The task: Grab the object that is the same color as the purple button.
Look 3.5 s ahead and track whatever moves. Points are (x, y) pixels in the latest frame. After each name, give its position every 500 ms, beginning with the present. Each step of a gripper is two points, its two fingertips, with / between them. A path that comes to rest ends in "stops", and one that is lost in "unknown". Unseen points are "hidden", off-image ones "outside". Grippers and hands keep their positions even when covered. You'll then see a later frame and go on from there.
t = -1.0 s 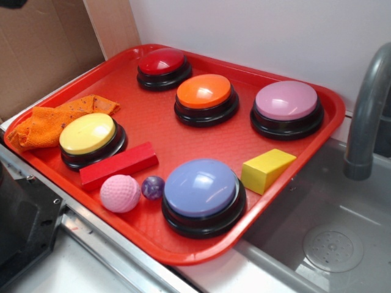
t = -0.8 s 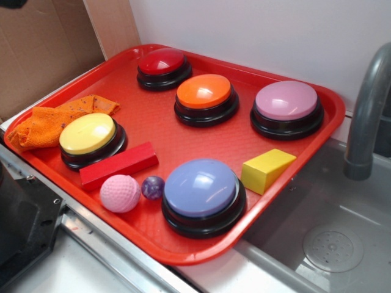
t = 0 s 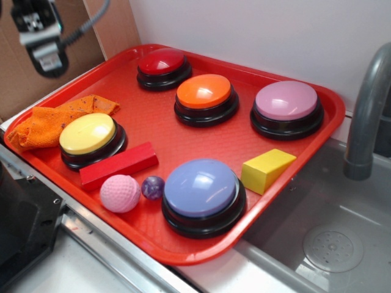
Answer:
purple marble: (153, 187) (153, 187) (153, 187) (153, 187) (153, 187) (154, 185) (149, 179) hidden
pink golf ball: (120, 193) (120, 193) (120, 193) (120, 194) (120, 195) (120, 195) (116, 193) (120, 177)
robot's right gripper: (65, 41)/(70, 68) (128, 89)/(118, 125) (166, 136)/(150, 177) (163, 159)/(147, 200) (173, 173)/(159, 215) (177, 180)/(166, 214) (169, 176)/(162, 204) (152, 96)/(155, 118)

